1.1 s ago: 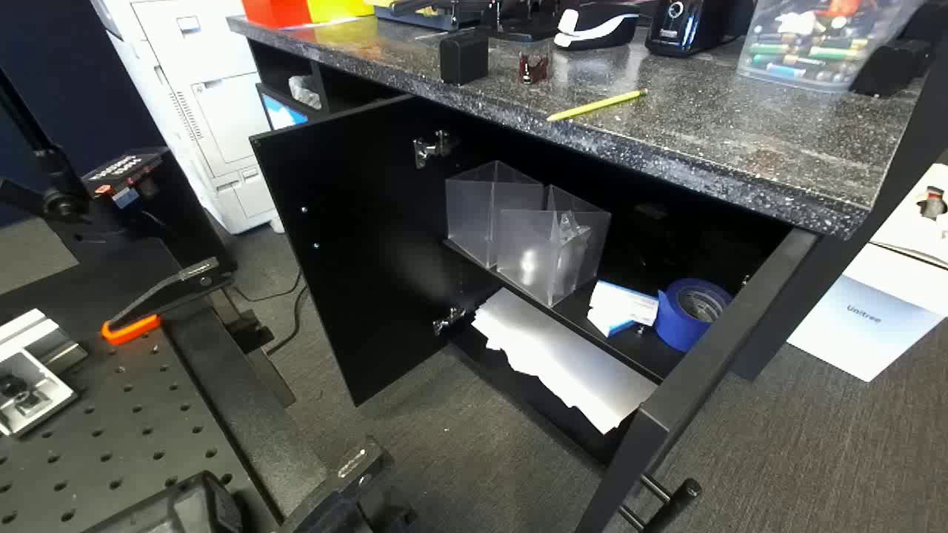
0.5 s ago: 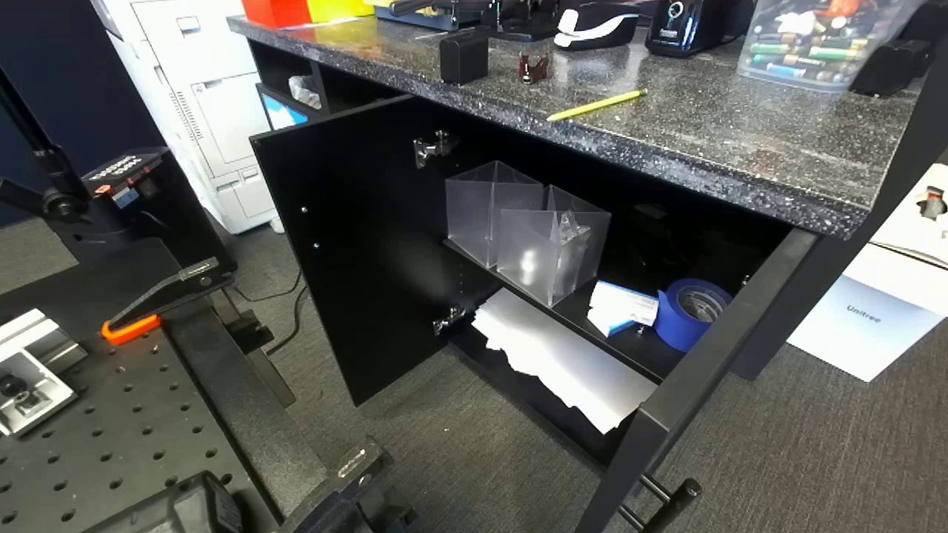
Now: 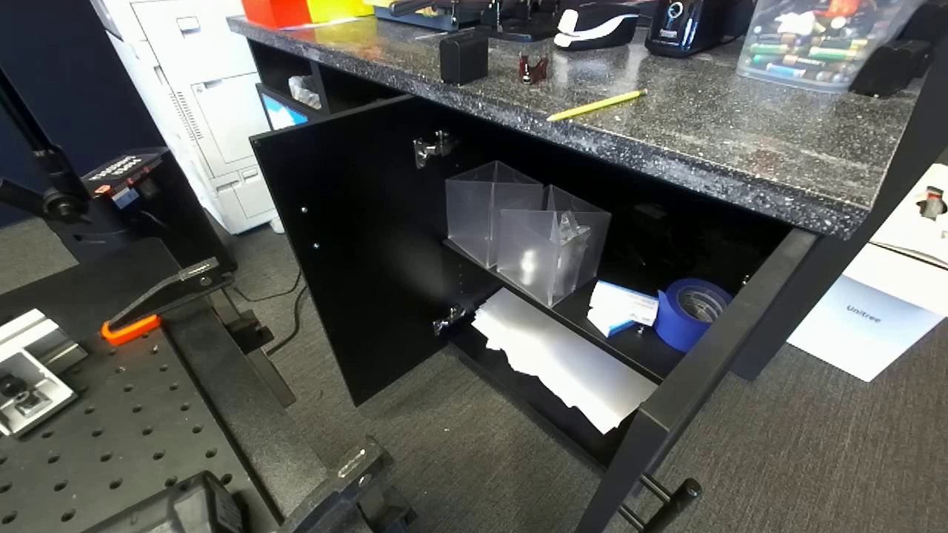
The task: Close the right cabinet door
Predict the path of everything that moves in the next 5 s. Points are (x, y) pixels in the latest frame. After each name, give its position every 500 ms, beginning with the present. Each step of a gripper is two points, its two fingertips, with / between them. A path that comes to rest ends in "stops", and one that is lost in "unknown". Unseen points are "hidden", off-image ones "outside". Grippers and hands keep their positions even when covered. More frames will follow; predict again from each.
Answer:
black cabinet door with bar handle: (670, 420) (670, 420) (670, 420) (670, 420) (659, 417) (638, 411) (622, 398) (612, 378) (608, 360) (619, 343) (630, 330)
black two-finger gripper: outside outside outside (785, 412)/(947, 532) (745, 399)/(932, 532) (671, 376)/(903, 532) (636, 359)/(846, 502) (617, 341)/(787, 455) (608, 317)/(744, 418) (601, 292)/(703, 375) (591, 271)/(671, 344)

